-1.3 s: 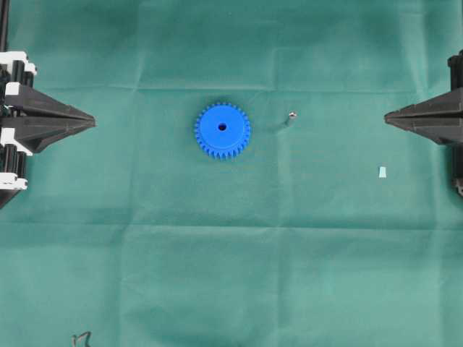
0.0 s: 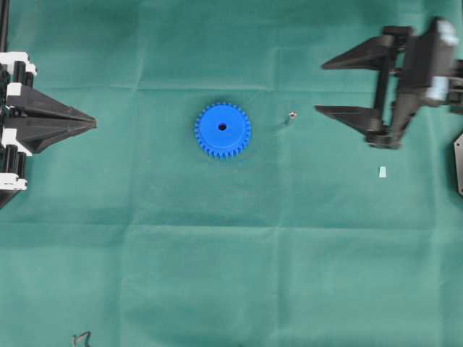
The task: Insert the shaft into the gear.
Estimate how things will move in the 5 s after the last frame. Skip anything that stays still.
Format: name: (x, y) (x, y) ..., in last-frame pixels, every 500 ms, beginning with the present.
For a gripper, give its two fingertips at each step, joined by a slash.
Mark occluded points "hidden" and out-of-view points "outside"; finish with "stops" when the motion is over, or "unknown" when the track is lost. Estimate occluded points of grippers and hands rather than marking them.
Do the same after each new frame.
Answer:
small metal shaft: (291, 118) (291, 118) (291, 118) (291, 112) (290, 105) (287, 99) (263, 106) (221, 114) (220, 119) (220, 123) (221, 126)
robot's right gripper: (302, 109)/(311, 62) (269, 116)/(280, 78) (269, 119)/(280, 84) (272, 113)/(274, 106) (272, 109)/(274, 101) (277, 99)/(278, 90) (246, 105)/(247, 96) (204, 115)/(206, 106) (199, 118)/(200, 110) (198, 125)/(199, 117) (198, 125)/(199, 117)

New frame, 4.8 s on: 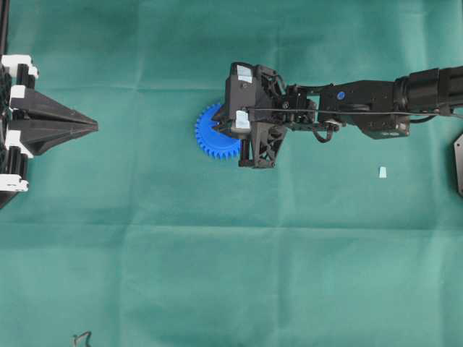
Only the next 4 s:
robot's right gripper: (198, 125)/(199, 117) (196, 133)/(201, 108) (195, 142)/(202, 99) (194, 129)/(202, 81) (226, 127)/(234, 76) (340, 122)/(346, 63) (394, 127)/(399, 67) stops

